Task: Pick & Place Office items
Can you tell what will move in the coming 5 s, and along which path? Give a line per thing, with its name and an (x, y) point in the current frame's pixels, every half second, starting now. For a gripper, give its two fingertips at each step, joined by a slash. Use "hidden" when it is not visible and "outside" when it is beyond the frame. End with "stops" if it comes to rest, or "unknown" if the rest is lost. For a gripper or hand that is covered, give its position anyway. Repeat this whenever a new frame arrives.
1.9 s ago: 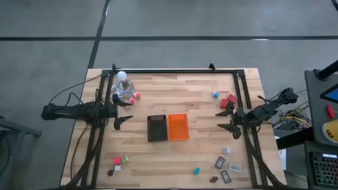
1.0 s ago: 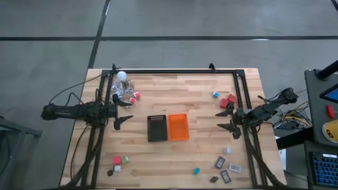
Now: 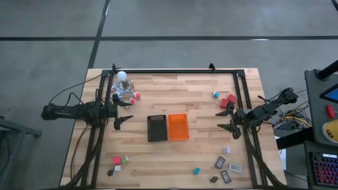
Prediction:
robot's right gripper: (217, 125)/(215, 115) (217, 125)/(215, 115) (216, 114)/(217, 107) (217, 106)/(219, 101) (214, 103)/(218, 97) (214, 99)/(220, 95) (216, 97)/(222, 92) (216, 98)/(221, 92) (216, 97)/(220, 91) (214, 98)/(218, 93) (215, 97)/(217, 94)

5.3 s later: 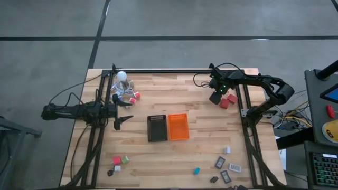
small blue and white item: hidden hidden (205, 89) (194, 104) (185, 113) (180, 119) (180, 120) (180, 122) stops
robot's right gripper: (215, 97)/(217, 94) (212, 93)/(215, 90) (203, 94)/(205, 90) (192, 109)/(192, 105) (183, 117)/(183, 113) (180, 123)/(181, 119) (181, 124)/(182, 120) (181, 126)/(181, 122) (181, 127)/(181, 122) stops

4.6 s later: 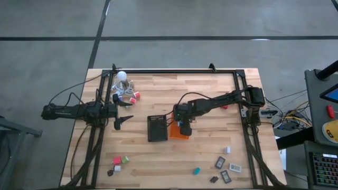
robot's right gripper: (181, 127)/(181, 121) (180, 124)/(180, 118) (187, 104)/(190, 98) (210, 92)/(216, 88) (217, 95)/(224, 93) (218, 100)/(227, 99) (221, 100)/(230, 101) (220, 101)/(229, 103) stops

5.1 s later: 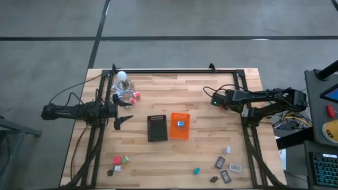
red box: (224, 103) (224, 103) (224, 103) hidden (204, 90) (198, 92) (187, 107) (183, 117) (179, 126) stops
robot's right gripper: (220, 103)/(228, 106) (221, 103)/(227, 105) (221, 103)/(227, 105) (218, 100)/(225, 101) (206, 92)/(213, 90) (194, 97)/(198, 92) (185, 113)/(187, 107) (182, 125)/(183, 118) (181, 132)/(182, 126) stops

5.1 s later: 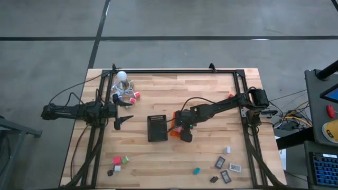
robot's right gripper: (180, 135)/(181, 127) (180, 135)/(181, 126) (180, 133)/(181, 124) (179, 122)/(181, 113) (197, 112)/(200, 102) (208, 106)/(213, 98) (210, 104)/(216, 96) (216, 100)/(222, 94) (219, 100)/(226, 94) (222, 98)/(228, 93) (228, 99)/(234, 94)

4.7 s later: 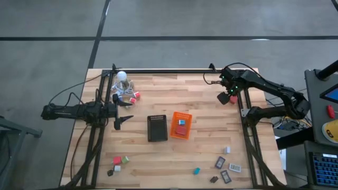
robot's right gripper: (225, 99)/(231, 94) (229, 98)/(236, 94) (229, 98)/(236, 93) (229, 101)/(236, 96) (228, 101)/(235, 97) (228, 104)/(235, 99) (228, 103)/(235, 99) (228, 103)/(234, 100) (228, 101)/(234, 98) (220, 94)/(225, 92) (205, 94)/(208, 90)

